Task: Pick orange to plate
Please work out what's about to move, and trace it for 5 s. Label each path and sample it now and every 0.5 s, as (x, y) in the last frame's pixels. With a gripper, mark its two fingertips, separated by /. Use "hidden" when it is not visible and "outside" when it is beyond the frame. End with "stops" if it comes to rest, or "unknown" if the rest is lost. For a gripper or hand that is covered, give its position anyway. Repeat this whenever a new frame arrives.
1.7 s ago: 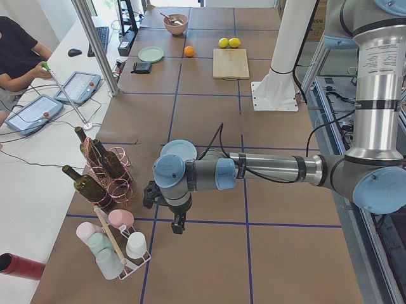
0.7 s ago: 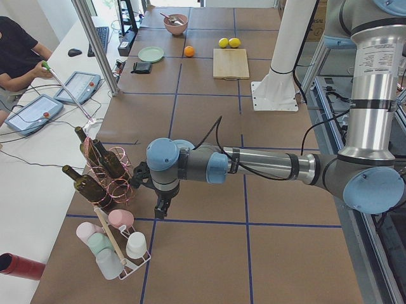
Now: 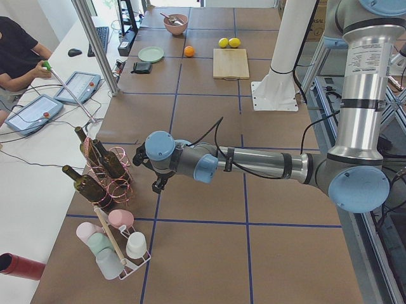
light blue plate: (178, 155) (178, 155) (178, 155) (178, 155) (178, 155) (178, 155) (178, 150) (176, 135) (172, 110) (179, 96) (185, 92)
robot's left gripper: (162, 188)/(173, 169) (169, 180)/(176, 161) (171, 179)/(174, 162) (175, 178)/(177, 162) (175, 175)/(176, 165) (175, 173)/(176, 168) (177, 167)/(177, 167) (172, 154)/(172, 154) (171, 123)/(171, 123) (184, 105)/(184, 104) (189, 101)/(188, 101)
robot's right gripper: (198, 2)/outside (196, 3)/outside (196, 4)/(195, 0) (194, 3)/outside (194, 3)/outside (194, 3)/outside (193, 3)/outside (192, 3)/outside (190, 8)/(190, 5) (186, 15)/(188, 13) (185, 18)/(187, 15)

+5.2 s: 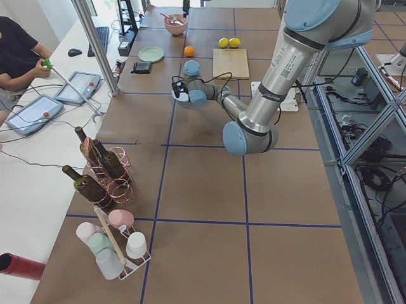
robot's left gripper: (191, 101)/(191, 100) (194, 101)/(193, 99) (194, 103)/(191, 90) (186, 103)/(183, 88) (176, 108)/(173, 94) (167, 117)/(167, 102) (164, 121)/(164, 105) (164, 122)/(164, 107) (164, 123)/(164, 107) (162, 123)/(162, 108) (152, 131)/(156, 116)
robot's right gripper: (185, 19)/(187, 16) (185, 20)/(186, 17) (185, 22)/(187, 19) (185, 32)/(187, 28) (187, 42)/(188, 36) (188, 48)/(189, 42) (190, 53)/(190, 46) (188, 55)/(189, 48) (188, 55)/(188, 48) (187, 54)/(187, 48) (185, 51)/(186, 46)

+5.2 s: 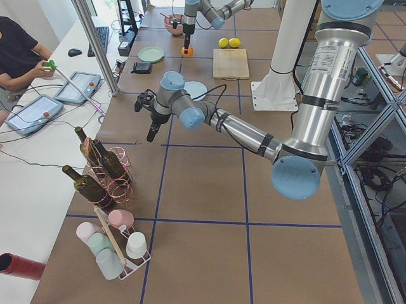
orange fruit: (187, 52) (187, 64) (187, 76) (188, 85) (187, 88) stops
robot's left gripper: (149, 138)/(156, 124) (141, 161)/(152, 149) (141, 185)/(153, 169) (144, 188)/(155, 171) (144, 189)/(155, 171) (145, 189)/(156, 172) (144, 200)/(157, 182) (155, 216)/(167, 196) (174, 225)/(183, 203) (179, 225)/(185, 202) (179, 225)/(185, 202)
robot's right gripper: (185, 53)/(186, 48) (187, 68)/(187, 63) (185, 82)/(186, 76) (186, 90)/(186, 83) (187, 91)/(188, 84) (185, 83)/(186, 75) (181, 45)/(180, 37) (182, 14)/(180, 7) (192, 1)/outside outside outside

